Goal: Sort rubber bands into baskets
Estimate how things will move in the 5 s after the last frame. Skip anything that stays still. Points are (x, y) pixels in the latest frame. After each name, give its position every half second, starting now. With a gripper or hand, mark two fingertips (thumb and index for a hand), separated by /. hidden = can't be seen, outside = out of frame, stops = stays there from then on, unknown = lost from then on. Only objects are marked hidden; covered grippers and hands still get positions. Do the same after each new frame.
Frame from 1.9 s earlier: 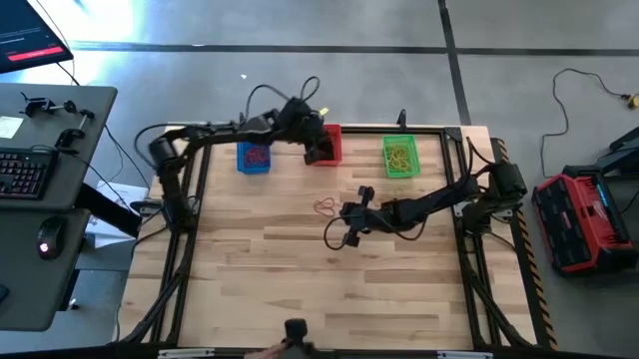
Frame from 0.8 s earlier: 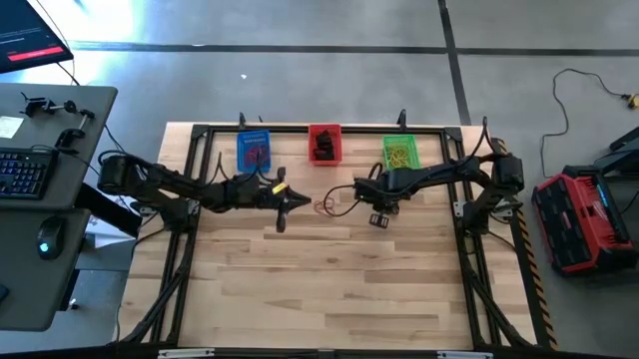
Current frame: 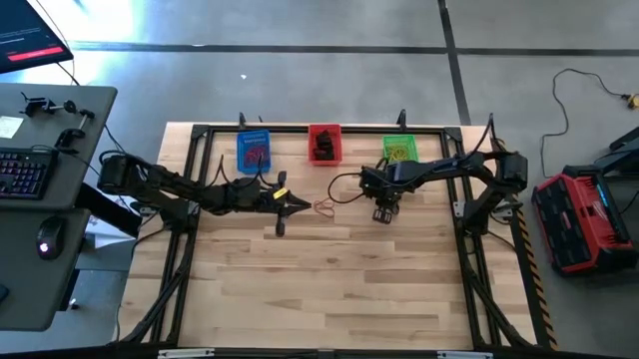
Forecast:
robot's right gripper: (381, 204)/(381, 203) (372, 195)/(372, 195) (376, 167)/(376, 167) (395, 140)/(395, 140) (384, 157)/(384, 156) (368, 177)/(374, 171) (371, 171)/(375, 164) (375, 172)/(376, 164) (375, 177)/(376, 170) (372, 173)/(372, 173) (374, 151)/(374, 151)

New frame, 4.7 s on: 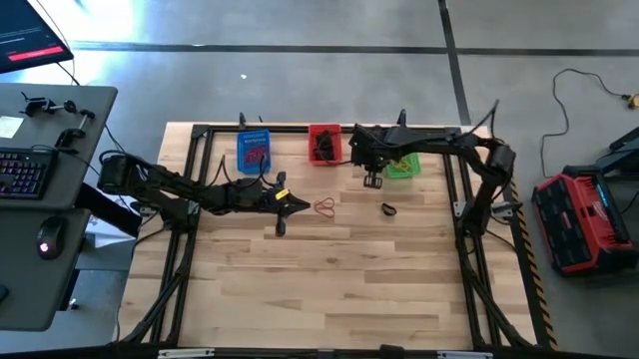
robot's right gripper: (369, 167)/(369, 167) (382, 137)/(382, 137) (406, 126)/(406, 126) (405, 145)/(405, 145) (400, 155)/(400, 155) (405, 155)/(405, 155) (400, 155)/(401, 155) (399, 153)/(405, 150) (376, 163)/(376, 162) (365, 190)/(365, 190) (365, 195)/(365, 195)

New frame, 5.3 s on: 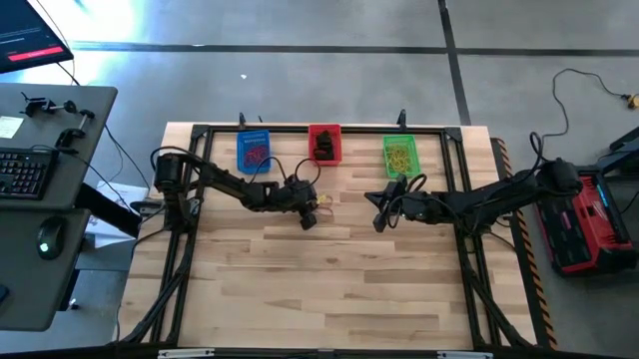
red rubber band: (323, 208) (321, 212) (305, 186) (280, 157) (260, 149) hidden hidden (257, 156) hidden hidden hidden
robot's left gripper: (316, 199)/(318, 204) (318, 202)/(318, 202) (307, 187)/(307, 187) (278, 161)/(278, 161) (256, 143)/(256, 143) (252, 139)/(252, 139) (256, 148)/(256, 148) (255, 145)/(255, 145) (257, 154)/(257, 154) (257, 151)/(257, 151) (254, 146)/(258, 150)

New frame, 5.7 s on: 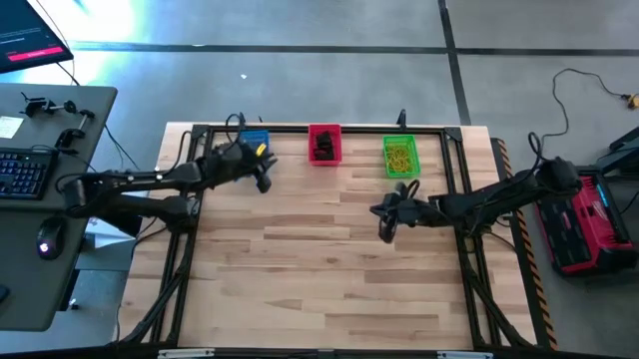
black rubber band: hidden hidden (388, 209) (383, 208) (372, 199) (362, 179) (353, 160) (341, 149) (326, 146) (321, 150) hidden
robot's left gripper: (274, 154)/(276, 158) (284, 182)/(285, 187) (281, 201)/(281, 206) (279, 198)/(279, 204) (275, 195)/(276, 201) (274, 194)/(275, 200) (266, 193)/(267, 198) (258, 194)/(258, 200) (252, 189)/(252, 195) (247, 186)/(248, 192) (247, 187)/(248, 193)
robot's right gripper: (369, 209)/(369, 209) (383, 218)/(388, 208) (388, 216)/(394, 206) (389, 215)/(392, 212) (376, 210)/(377, 210) (365, 186)/(365, 186) (360, 167)/(360, 167) (345, 154)/(345, 154) (335, 146)/(335, 146) (334, 147)/(334, 147) (329, 143)/(329, 143)

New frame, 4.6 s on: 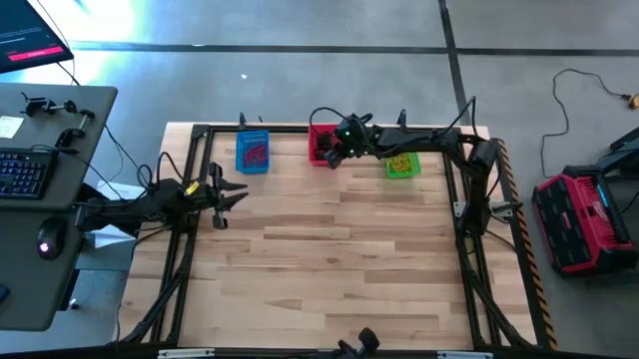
robot's left gripper: (247, 187)/(248, 192) (247, 187)/(248, 193) (248, 188)/(249, 194) (249, 190)/(249, 196) (251, 190)/(252, 196) (251, 190)/(252, 195) (251, 188)/(251, 194) (252, 182)/(254, 186) (251, 176)/(252, 178) (245, 166)/(245, 166) (243, 162)/(243, 162)
robot's right gripper: (333, 148)/(333, 148) (329, 142)/(329, 142) (330, 152)/(330, 152) (323, 152)/(327, 147) (322, 160)/(323, 158) (307, 168)/(307, 168) (315, 178)/(315, 178) (341, 191)/(341, 191) (371, 197)/(371, 197) (388, 196)/(388, 196) (398, 185)/(398, 185)

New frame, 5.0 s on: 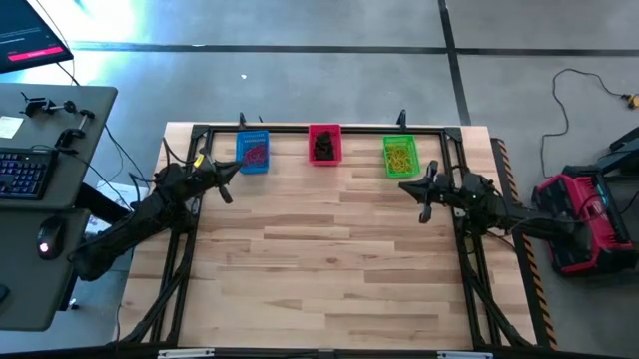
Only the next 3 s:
human hand: outside outside outside (62, 259)/(41, 238) (61, 249)/(38, 234) stops

